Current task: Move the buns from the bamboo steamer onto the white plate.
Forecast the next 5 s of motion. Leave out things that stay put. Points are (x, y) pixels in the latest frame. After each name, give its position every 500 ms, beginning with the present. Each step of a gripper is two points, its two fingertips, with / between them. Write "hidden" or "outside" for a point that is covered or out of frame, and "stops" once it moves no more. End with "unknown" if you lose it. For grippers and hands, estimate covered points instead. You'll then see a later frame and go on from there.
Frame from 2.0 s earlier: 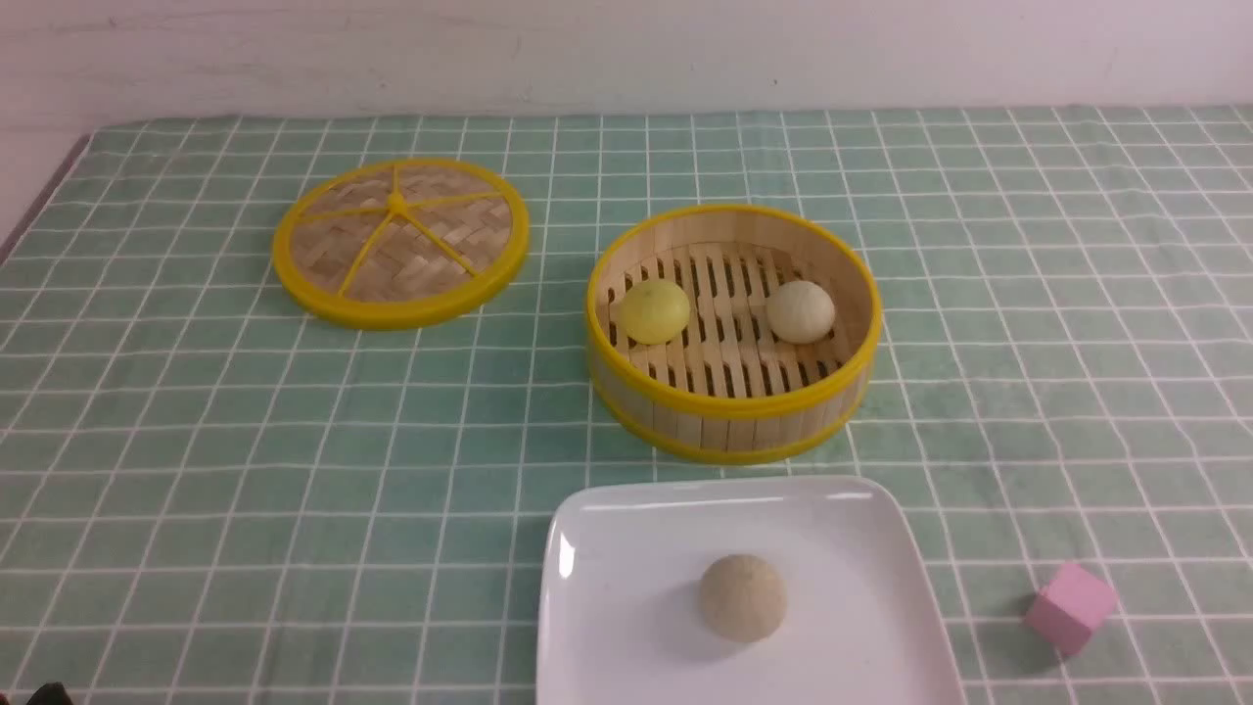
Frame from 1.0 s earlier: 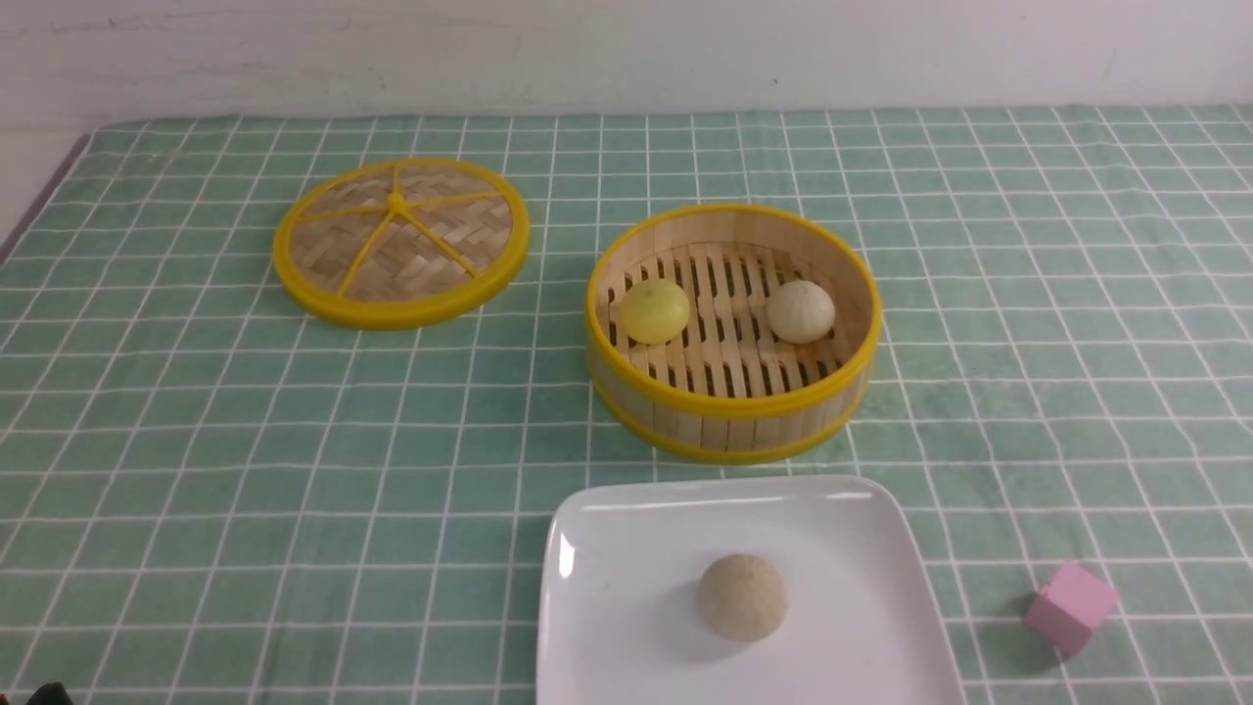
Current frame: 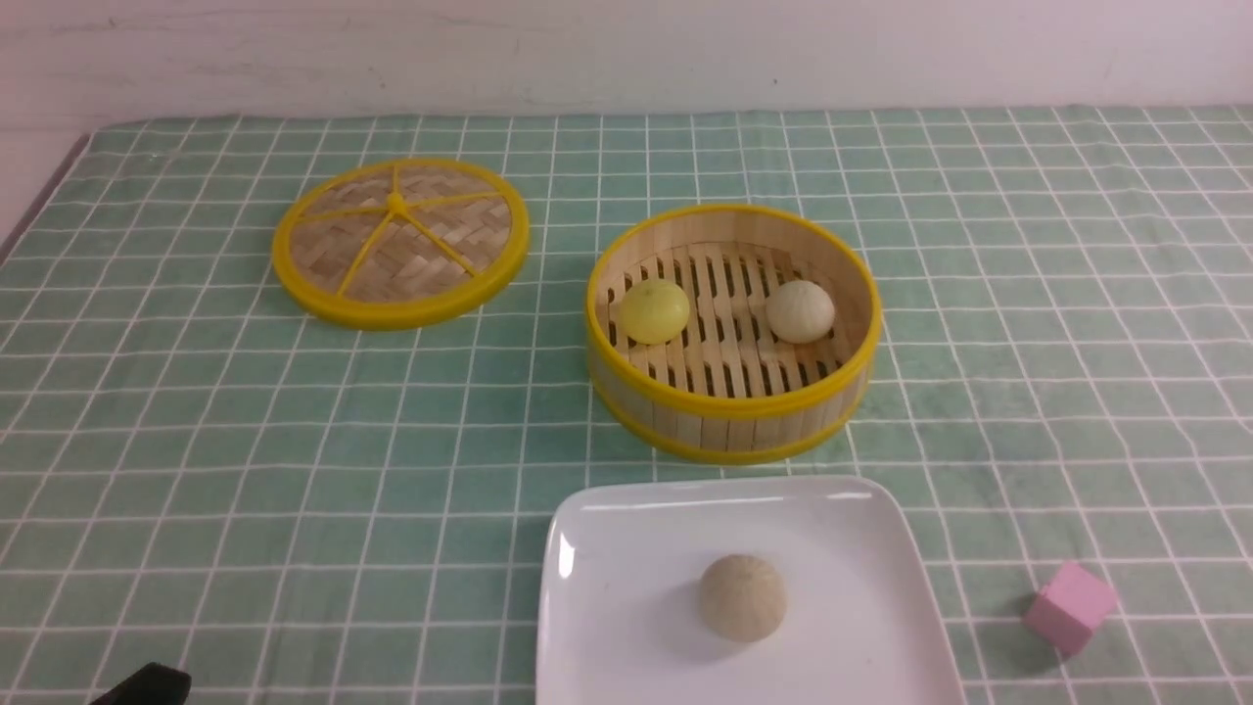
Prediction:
white bun: (801, 311) (801, 311) (801, 311) (801, 311) (801, 311) (802, 315) (865, 329) (871, 607) (878, 644) stops
robot's left gripper: outside/(165, 683) (51, 579)/(52, 568) (135, 643)/(135, 643) (208, 600)/(210, 599) (210, 599)/(215, 596) (209, 600)/(217, 597) (207, 624)/(218, 619) (206, 613)/(218, 608) (190, 573)/(206, 567) (387, 382)/(395, 381) (650, 311)/(670, 311)
robot's right gripper: outside outside outside (920, 470)/(922, 470) (806, 304)/(845, 288) (790, 310)/(809, 304) (926, 189)/(931, 188) (855, 610)/(866, 603) (869, 574)/(921, 526) outside outside

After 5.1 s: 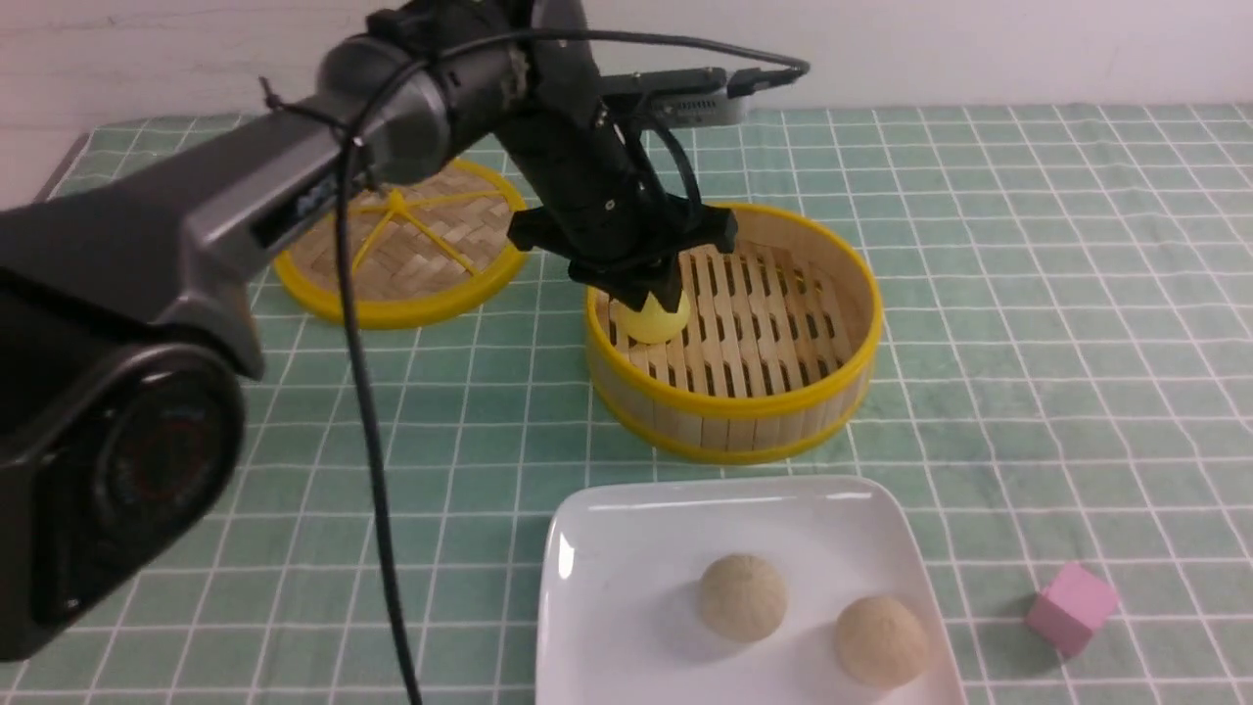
yellow bun: (654, 311) (660, 317) (641, 277) (587, 482) (644, 630) stops
robot's left gripper: (649, 301)/(679, 302) (642, 311)/(673, 315) (629, 131)/(632, 132) (599, 504)/(602, 505) (622, 614)/(671, 622) (624, 466)/(692, 476) (628, 479)/(628, 479) (626, 479)/(627, 479) (622, 486)/(625, 487) (621, 487)/(626, 488) (604, 486)/(610, 488)

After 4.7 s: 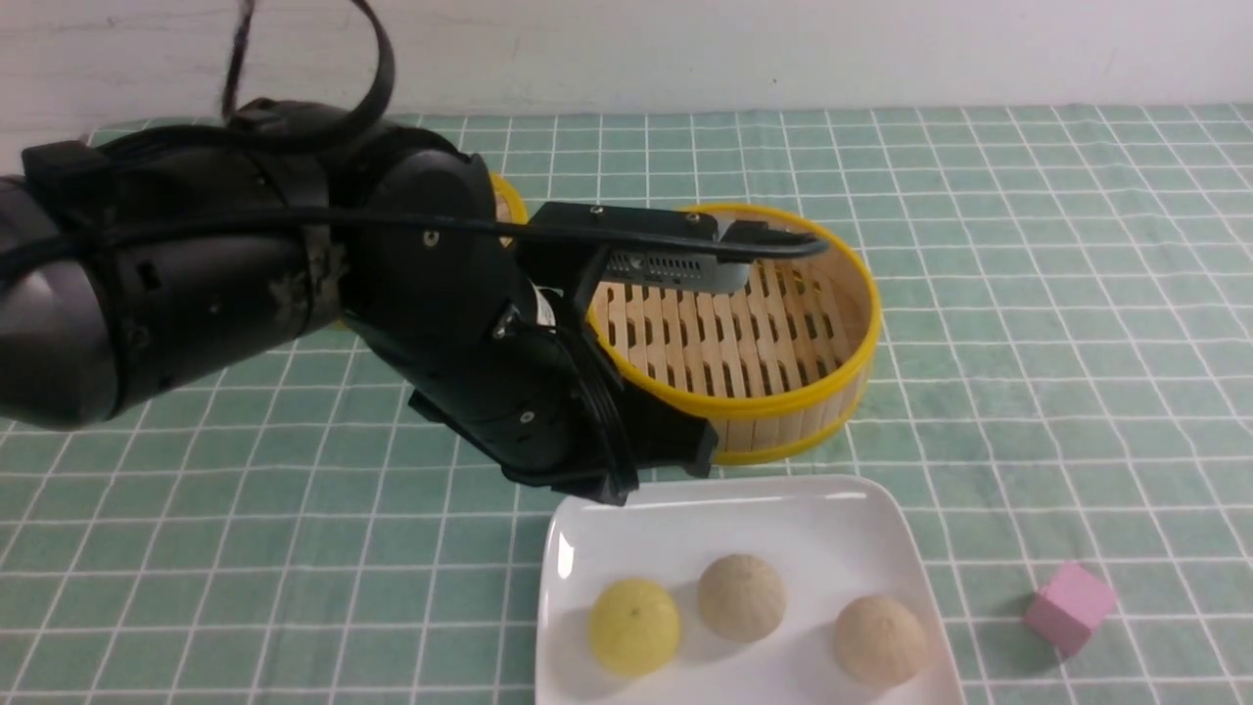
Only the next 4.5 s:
robot's left gripper: (619, 487)/(624, 488) (561, 438)/(569, 441) (411, 365)/(420, 369) (319, 367)/(330, 372) (88, 515)/(95, 517) (310, 592)/(313, 593) (267, 583)/(272, 584) (42, 659)/(51, 658) outside outside

